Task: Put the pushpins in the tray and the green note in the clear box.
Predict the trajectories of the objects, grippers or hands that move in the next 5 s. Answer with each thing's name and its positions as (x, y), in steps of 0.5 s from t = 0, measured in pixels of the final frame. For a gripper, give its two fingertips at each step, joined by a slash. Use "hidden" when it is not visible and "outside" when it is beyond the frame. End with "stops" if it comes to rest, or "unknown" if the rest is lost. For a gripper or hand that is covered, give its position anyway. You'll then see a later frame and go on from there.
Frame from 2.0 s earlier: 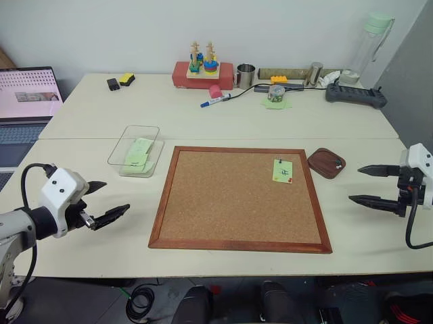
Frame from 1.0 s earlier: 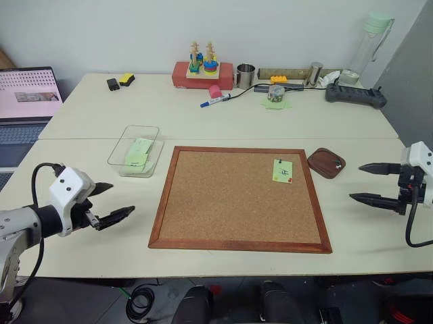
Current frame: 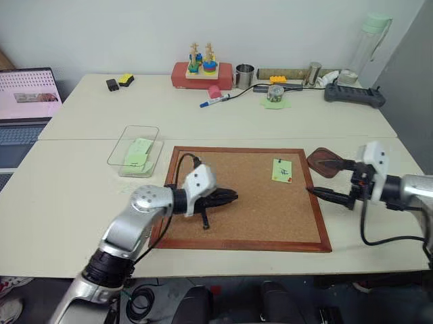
dark blue pushpin: (280, 161) (280, 161) (280, 161) (282, 155) (284, 147) (298, 144) hidden (320, 159) hidden hidden hidden
right gripper: (306, 188)/(317, 162) (276, 165)/(291, 148) (275, 163)/(285, 154) (279, 154)/(283, 149) (281, 145)/(283, 142) (306, 149)/(308, 147) (322, 158)/(327, 155) (307, 167)/(317, 156) (285, 187)/(294, 169) (283, 183)/(289, 173) (284, 177)/(286, 174)

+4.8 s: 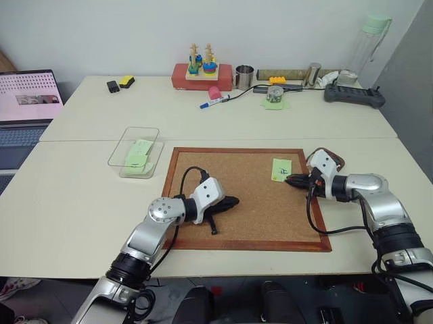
green paper note: (281, 170) (281, 168) (281, 169) (281, 170) (281, 170) (281, 170) (281, 170) (281, 170) (279, 164) (278, 161) (270, 162)
red pushpin: (288, 180) (286, 173) hidden hidden hidden hidden hidden (334, 161) stops
left gripper: (239, 200)/(238, 198) (239, 200)/(238, 198) (239, 200)/(238, 198) (239, 200)/(238, 198) (239, 200)/(238, 198) (239, 200)/(238, 198) (239, 200)/(238, 198) (239, 200)/(238, 198) (239, 199)/(237, 197) (238, 181)/(231, 178) (261, 169)/(255, 168)
right gripper: (284, 180)/(286, 177) (283, 173)/(285, 171) (303, 167)/(305, 165) (323, 162)/(326, 160) (299, 172)/(307, 161) (274, 182)/(282, 166) (272, 180)/(277, 170) (270, 178)/(272, 174) (269, 170)/(270, 168) (270, 171)/(271, 169) (265, 179)/(265, 176)

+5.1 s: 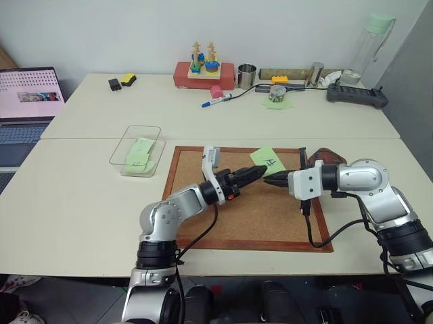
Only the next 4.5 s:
green paper note: (268, 162) (265, 163) (261, 163) (253, 162) (244, 154) (215, 148) (160, 138) (126, 124) (144, 146) (143, 147)
left gripper: (267, 167)/(261, 167) (271, 161)/(268, 161) (266, 166)/(264, 165) (258, 163)/(257, 162) (249, 156)/(247, 154) (221, 150)/(219, 149) (166, 141)/(164, 140) (130, 127)/(128, 126) (142, 130)/(120, 126) (137, 184)/(116, 164)
right gripper: (263, 181)/(264, 178) (260, 183)/(260, 181) (258, 183)/(258, 180) (291, 149)/(292, 147) (321, 157)/(323, 155) (309, 156)/(315, 142) (278, 153)/(285, 127) (256, 163)/(262, 136) (261, 167)/(267, 140) (306, 171)/(315, 148)

